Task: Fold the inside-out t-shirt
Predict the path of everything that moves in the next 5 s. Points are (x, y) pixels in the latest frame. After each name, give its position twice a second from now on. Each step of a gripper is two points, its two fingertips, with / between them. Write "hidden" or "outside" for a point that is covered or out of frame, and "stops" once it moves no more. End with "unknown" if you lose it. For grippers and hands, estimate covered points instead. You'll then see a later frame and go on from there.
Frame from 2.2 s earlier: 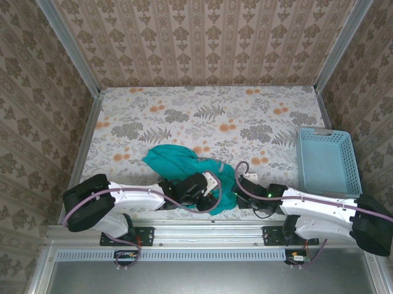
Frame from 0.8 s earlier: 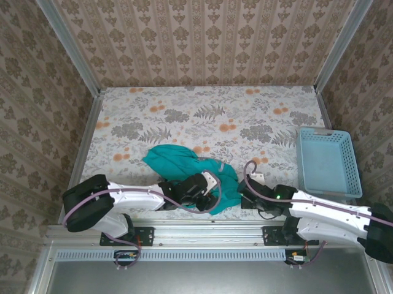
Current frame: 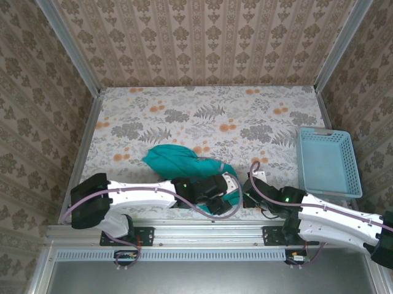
robot's left gripper: (219, 188)/(228, 203) (218, 186)/(228, 201) (218, 181)/(223, 187) (218, 180)/(218, 180) (219, 180)/(224, 186) (217, 183)/(223, 193) (217, 181)/(219, 184) (214, 172)/(215, 172) (206, 162)/(206, 162) (206, 165)/(206, 166) (205, 162)/(205, 162)
robot's right gripper: (246, 194)/(247, 194) (246, 193)/(247, 193) (246, 193)/(247, 193) (247, 194)/(247, 194) (247, 194)/(247, 194) (247, 194)/(247, 194) (247, 194)/(247, 194) (246, 193)/(246, 193) (236, 186)/(237, 185) (230, 182)/(235, 181) (233, 182)/(234, 182)

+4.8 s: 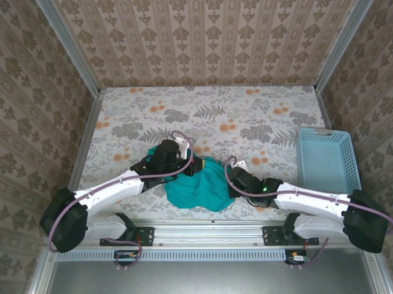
teal t-shirt: (193, 178) (192, 177) (191, 175) (191, 175) (191, 175) (191, 175) (192, 175) (196, 174) (199, 174) (208, 162) (220, 143)
robot's left gripper: (204, 163)/(204, 163) (203, 161)/(204, 161) (197, 154)/(197, 154) (195, 153)/(195, 153) (191, 155)/(191, 155) (191, 156)/(191, 156) (187, 158)/(192, 155) (153, 172)/(171, 169) (165, 182)/(180, 180) (180, 165)/(181, 165) (163, 134)/(163, 134)
robot's right gripper: (232, 182)/(233, 181) (233, 181)/(234, 181) (224, 179)/(234, 176) (219, 172)/(223, 170) (215, 173)/(229, 164) (205, 166)/(214, 159) (214, 158)/(214, 158) (243, 155)/(243, 155) (247, 156)/(248, 156) (252, 151)/(253, 151) (278, 113)/(279, 113)

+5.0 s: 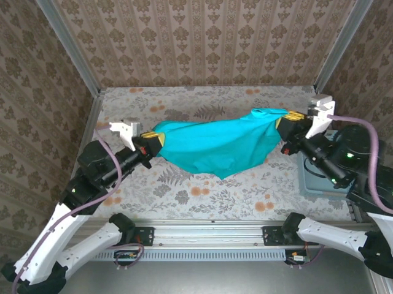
teal t-shirt: (220, 143) (219, 158) (210, 164) (210, 164) (210, 163) (209, 162) (208, 164) (207, 165) stops
robot's left gripper: (163, 134)/(163, 134) (174, 141)/(175, 141) (167, 152)/(183, 154) (180, 185)/(193, 188) (195, 182)/(195, 182) (174, 164)/(174, 164) (184, 166)/(184, 166) (184, 166)/(184, 166) (183, 158)/(190, 160) (188, 176)/(202, 185) (189, 172)/(197, 176)
robot's right gripper: (278, 113)/(279, 113) (250, 107)/(250, 107) (233, 142)/(248, 139) (221, 194)/(235, 188) (227, 187)/(227, 187) (237, 184)/(238, 184) (225, 186)/(241, 181) (204, 187)/(216, 179) (210, 175)/(210, 175) (212, 173)/(212, 173) (217, 172)/(217, 172)

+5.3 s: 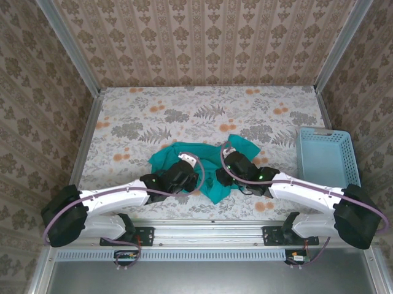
robot's left gripper: (194, 174)/(196, 174) (201, 174)/(201, 174) (198, 176)/(199, 176) (196, 177)/(197, 177) (196, 177)/(196, 177) (188, 173)/(188, 173) (194, 169)/(194, 169) (195, 172)/(202, 178) (203, 183)/(203, 183) (203, 181)/(207, 184) (207, 179)/(207, 179)
robot's right gripper: (218, 172)/(223, 171) (210, 185)/(218, 180) (203, 182)/(209, 180) (201, 181)/(209, 179) (200, 175)/(202, 174) (205, 184)/(205, 184) (213, 186)/(213, 186) (210, 174)/(211, 174) (215, 173)/(216, 173) (224, 171)/(224, 170) (223, 173)/(223, 173)

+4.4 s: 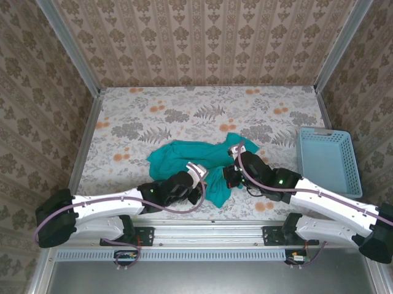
robot's left gripper: (203, 182)/(205, 183) (208, 180)/(209, 181) (207, 179)/(207, 179) (209, 183)/(209, 183) (210, 184)/(210, 184) (210, 183)/(210, 183) (207, 182)/(207, 183) (199, 173)/(200, 173) (197, 177)/(202, 181) (202, 174)/(214, 185) (207, 175)/(212, 180)
robot's right gripper: (224, 170)/(224, 170) (221, 173)/(222, 173) (228, 161)/(229, 161) (218, 171)/(228, 167) (215, 179)/(221, 177) (220, 177)/(220, 176) (237, 182)/(238, 182) (244, 182)/(245, 182) (238, 181)/(238, 181) (232, 184)/(232, 184) (231, 184)/(232, 184)

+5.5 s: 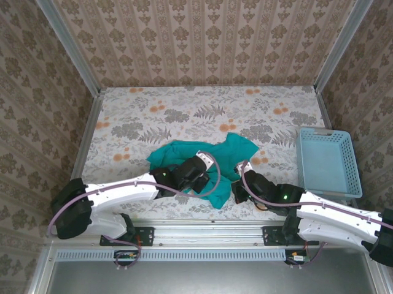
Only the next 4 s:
robot's left gripper: (204, 173)/(204, 173) (194, 162)/(194, 162) (196, 167)/(196, 168) (199, 174)/(199, 174) (198, 175)/(198, 175) (194, 175)/(194, 175) (189, 174)/(196, 178) (187, 174)/(195, 179) (194, 168)/(195, 169)
robot's right gripper: (233, 184)/(233, 184) (236, 178)/(236, 177) (235, 180)/(236, 180) (231, 186)/(231, 185) (226, 189)/(237, 183) (230, 187)/(230, 187) (227, 184)/(228, 184) (227, 183)/(228, 183) (238, 169)/(238, 169)

